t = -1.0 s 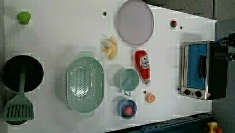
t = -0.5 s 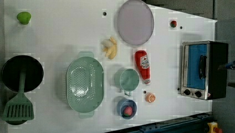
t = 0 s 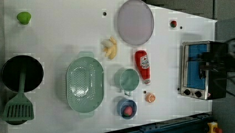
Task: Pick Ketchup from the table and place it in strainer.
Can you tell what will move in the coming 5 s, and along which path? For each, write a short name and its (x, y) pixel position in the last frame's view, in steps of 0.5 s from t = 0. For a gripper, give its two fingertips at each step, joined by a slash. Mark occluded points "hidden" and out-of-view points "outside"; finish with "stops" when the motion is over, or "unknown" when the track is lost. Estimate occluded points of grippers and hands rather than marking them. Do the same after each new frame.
red plush ketchup bottle: (143, 66) (143, 66) (143, 66) (142, 66) (142, 65) (148, 64) (171, 55) (157, 60) (118, 75) (89, 84) (83, 83)
black two-finger robot gripper: (200, 68)/(188, 59) (159, 68)/(158, 69) (149, 69)/(150, 69) (139, 70)/(142, 69) (137, 69)/(140, 68) (144, 68)/(147, 68) (163, 61)/(167, 61) (149, 66)/(152, 66) (110, 81)/(113, 79) (81, 88)/(85, 85) (83, 80)/(87, 78)

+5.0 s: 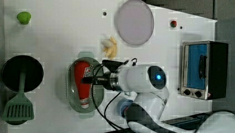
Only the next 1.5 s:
black two-finger robot gripper: (80, 81)/(84, 79) (114, 62)/(112, 64) (186, 63)/(180, 51) (222, 71)/(214, 52)

